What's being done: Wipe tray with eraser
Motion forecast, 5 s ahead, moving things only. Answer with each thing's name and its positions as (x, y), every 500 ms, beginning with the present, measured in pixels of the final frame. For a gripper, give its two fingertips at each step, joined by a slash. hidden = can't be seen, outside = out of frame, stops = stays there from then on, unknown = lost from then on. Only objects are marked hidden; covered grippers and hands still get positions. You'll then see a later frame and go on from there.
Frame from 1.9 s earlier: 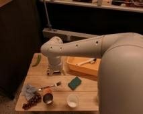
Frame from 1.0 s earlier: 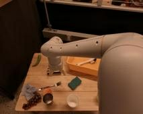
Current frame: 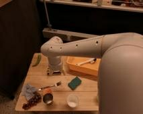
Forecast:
robot's right gripper: (50, 75)/(64, 73) (44, 71)/(57, 67) (40, 71)/(51, 65) (43, 71)/(52, 63) (44, 72)/(51, 61) (44, 70)/(49, 60) (45, 70)/(49, 60) (49, 74)/(52, 65) (52, 73)/(54, 64) stops

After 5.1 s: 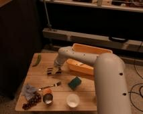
black striped eraser: (54, 71) (54, 71) (54, 71) (54, 67) (60, 63) (67, 59) (75, 55) (76, 56) (78, 57) (83, 58) (90, 60)
robot's right gripper: (51, 73)/(53, 64) (51, 74)/(52, 65) (50, 74)/(50, 68) (50, 68)/(50, 66) (53, 57)/(53, 55) (63, 49)/(64, 48) (70, 54)/(71, 52) (72, 55)/(73, 54) (73, 56)/(74, 54) (81, 54)/(82, 53) (85, 57)/(86, 56)

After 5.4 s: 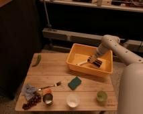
black striped eraser: (95, 62) (91, 60) (87, 58) (85, 58) (90, 61) (95, 65) (96, 63) (90, 60) (85, 59) (90, 62) (92, 63)
robot's right gripper: (91, 59)/(92, 58) (93, 58)/(94, 57) (88, 55)/(89, 54) (79, 57)/(79, 55) (79, 60)/(80, 59) (90, 64)/(91, 63) (94, 60)/(95, 59) (88, 56)/(89, 55) (81, 57)/(82, 56) (84, 62)/(85, 60) (90, 63)/(91, 62)

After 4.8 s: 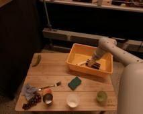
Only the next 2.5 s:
black striped eraser: (93, 65) (92, 61) (91, 58) (88, 55) (83, 60) (88, 64)
robot's right gripper: (89, 63)/(89, 62) (92, 63)/(93, 61) (90, 57)/(91, 56) (84, 53)/(85, 52) (78, 58)/(78, 56) (84, 63)/(84, 62)

